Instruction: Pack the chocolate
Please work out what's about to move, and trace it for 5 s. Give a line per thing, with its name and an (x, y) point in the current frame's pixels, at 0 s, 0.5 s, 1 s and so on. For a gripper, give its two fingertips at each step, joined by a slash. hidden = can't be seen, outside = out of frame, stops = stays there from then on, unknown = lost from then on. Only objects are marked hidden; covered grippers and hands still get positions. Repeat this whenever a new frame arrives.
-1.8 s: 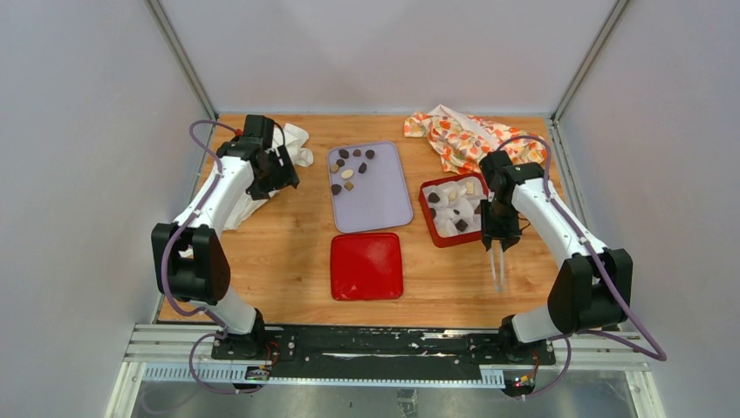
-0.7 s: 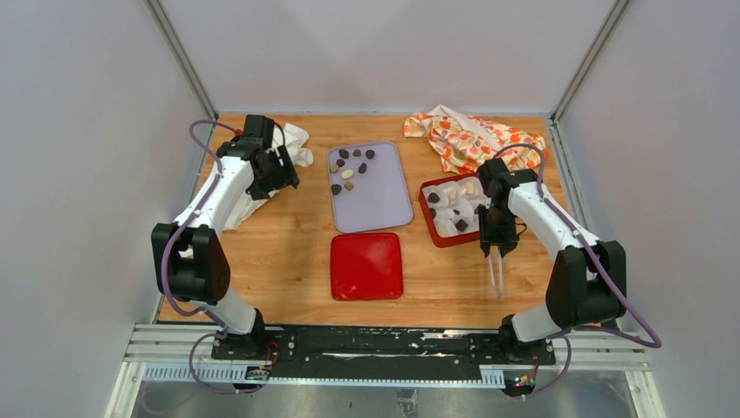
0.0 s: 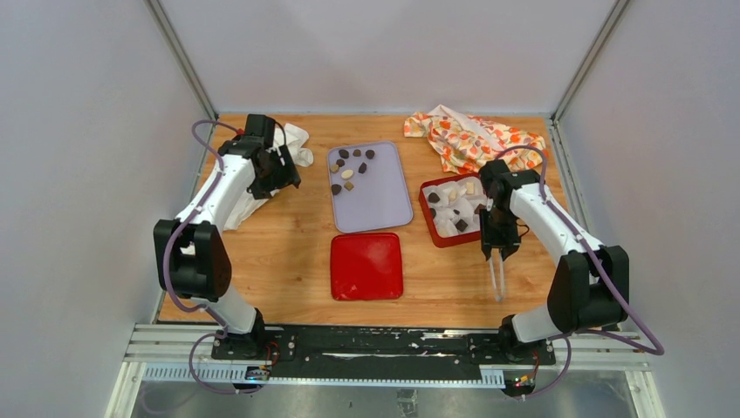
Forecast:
metal tongs: (497, 275) (497, 275) (497, 275) (497, 275) (508, 268) (525, 260) (529, 260) (530, 258) (530, 257) (530, 257) hidden
robot's right gripper: (490, 258)/(502, 258) (490, 258)/(502, 259) (490, 259)/(503, 259) (489, 259)/(503, 259) (495, 251)/(507, 251) (542, 245)/(551, 249) (527, 250)/(542, 258) (527, 224)/(552, 238) (415, 218)/(442, 211) (399, 252)/(418, 245) (401, 255)/(406, 254)

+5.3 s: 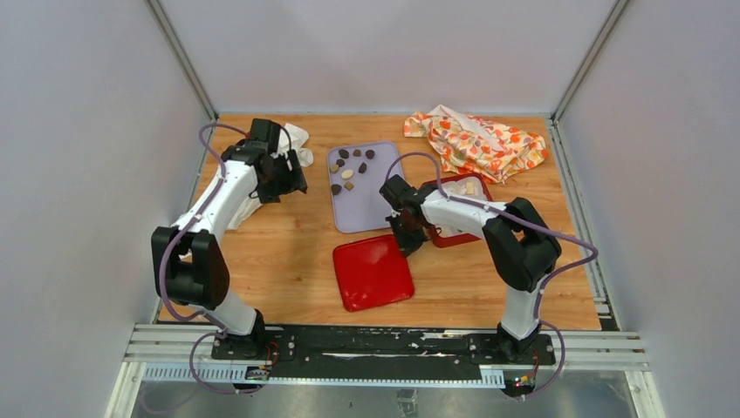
red square lid: (373, 272) (379, 254) (385, 228) (385, 216) (385, 216) (386, 215) (396, 200) (402, 188) (421, 183) (482, 183) (504, 171)
robot's left gripper: (281, 199)/(305, 190) (313, 208)/(336, 204) (351, 226)/(370, 227) (366, 217)/(376, 216) (375, 211)/(377, 210) (376, 211)/(377, 210) (386, 195)/(387, 194) (391, 183)/(392, 183) (389, 180)/(396, 173) (333, 160)/(349, 150) (361, 182)/(382, 171)
robot's right gripper: (404, 255)/(404, 255) (419, 230)/(419, 230) (428, 208)/(428, 208) (419, 209)/(419, 209) (420, 209)/(420, 209) (414, 206)/(431, 210) (416, 199)/(425, 206) (419, 196)/(419, 197) (424, 189)/(424, 189) (487, 167)/(489, 168) (505, 168)/(507, 167)

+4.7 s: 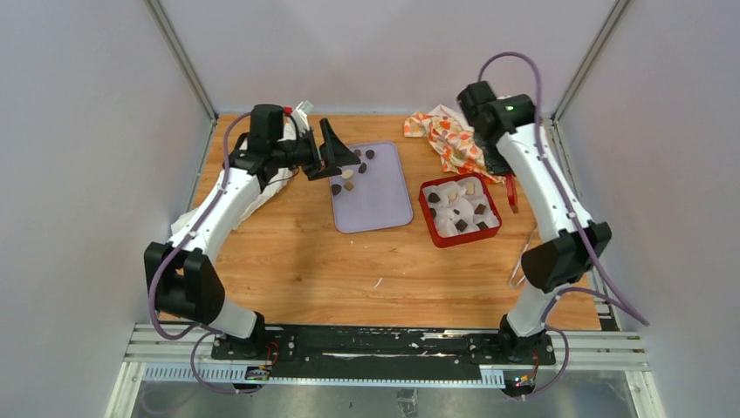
red square lid: (510, 182) (500, 162) (483, 171) (469, 181) (466, 184) (465, 186) (464, 188) (463, 190) (468, 195) (513, 207) (512, 206)
robot's left gripper: (342, 172)/(360, 161) (361, 182)/(384, 171) (355, 208)/(377, 194) (357, 210)/(379, 196) (357, 210)/(378, 197) (356, 213)/(378, 200) (354, 218)/(376, 205) (352, 218)/(375, 206) (353, 217)/(375, 205) (352, 215)/(375, 204) (356, 206)/(380, 197)
robot's right gripper: (512, 174)/(515, 173) (502, 167)/(504, 165) (492, 181)/(494, 180) (476, 190)/(477, 189) (473, 191)/(475, 190) (473, 188)/(475, 187) (472, 194)/(474, 192) (469, 193)/(470, 192) (451, 201)/(457, 195) (437, 205)/(446, 197) (478, 181)/(492, 181)

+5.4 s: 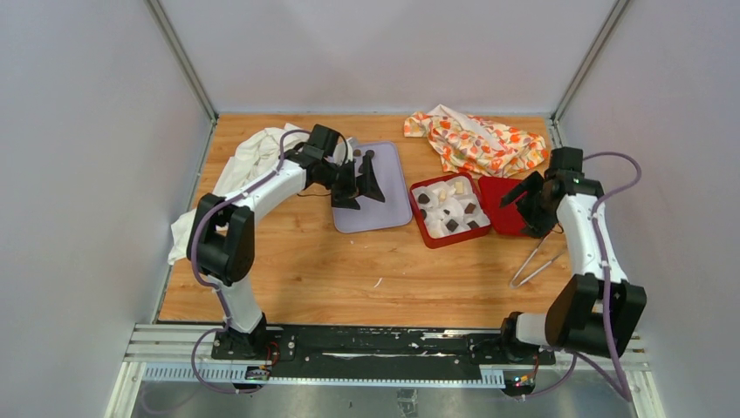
red square lid: (511, 206) (511, 206) (510, 205) (508, 203) (505, 201) (509, 199) (516, 197) (519, 191) (516, 165) (477, 176) (465, 187)
robot's left gripper: (361, 207)/(384, 200) (363, 207)/(386, 199) (364, 205)/(387, 197) (365, 205)/(388, 197) (364, 205)/(387, 197) (365, 206)/(388, 198) (365, 206)/(389, 198) (367, 206)/(390, 199) (378, 189)/(400, 180) (392, 193)/(415, 182) (402, 202)/(425, 190)
robot's right gripper: (501, 207)/(519, 229) (505, 214)/(512, 243) (505, 219)/(504, 248) (506, 212)/(501, 237) (506, 202)/(500, 222) (505, 203)/(501, 213) (505, 204)/(504, 206) (511, 192)/(510, 194) (501, 176)/(501, 178) (459, 188)/(459, 190) (459, 197)/(459, 199)

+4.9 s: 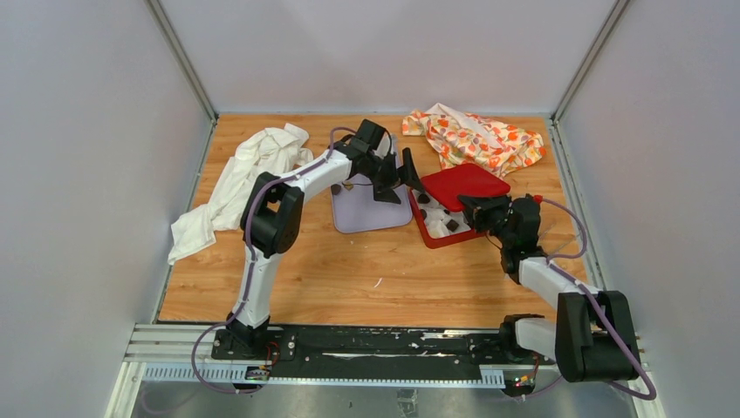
red square lid: (465, 186) (465, 192) (458, 198) (461, 204) (466, 208) (468, 216) stops
red box of chocolates: (451, 210) (453, 212) (455, 215) (460, 219) (464, 221) (466, 223) stops
robot's left gripper: (402, 202)/(424, 191) (407, 206)/(430, 194) (413, 204)/(433, 191) (419, 207)/(435, 197) (423, 208)/(433, 203) (427, 210)/(433, 207) (427, 211)/(433, 208) (428, 215)/(435, 212) stops
robot's right gripper: (458, 196)/(458, 198) (457, 202)/(456, 204) (453, 210)/(452, 212) (455, 219)/(455, 221) (457, 225)/(457, 229) (458, 236)/(458, 246) (464, 243)/(470, 259) (501, 224)/(515, 242) (486, 244)/(498, 264) (480, 233)/(489, 252) (483, 241)/(485, 247)

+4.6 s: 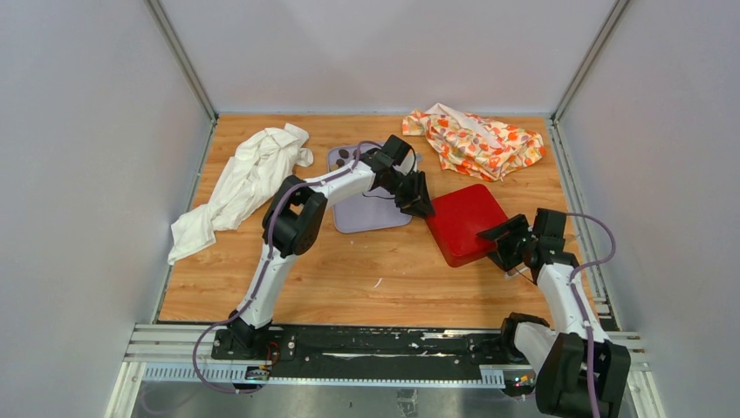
robot's left gripper: (428, 218)/(435, 215) (425, 220)/(435, 217) (422, 219)/(441, 214) (428, 211)/(438, 209) (434, 207)/(441, 205) (435, 208)/(443, 205) (429, 210)/(443, 207) (423, 207)/(439, 205) (423, 203)/(439, 200) (419, 199)/(436, 197) (412, 199)/(430, 198)
robot's right gripper: (479, 234)/(487, 252) (483, 241)/(485, 247) (484, 243)/(486, 248) (489, 245)/(491, 249) (493, 244)/(503, 261) (504, 241)/(519, 260) (526, 229)/(526, 229) (524, 226)/(524, 226) (525, 217)/(525, 217) (501, 187)/(501, 187) (496, 177)/(496, 177)

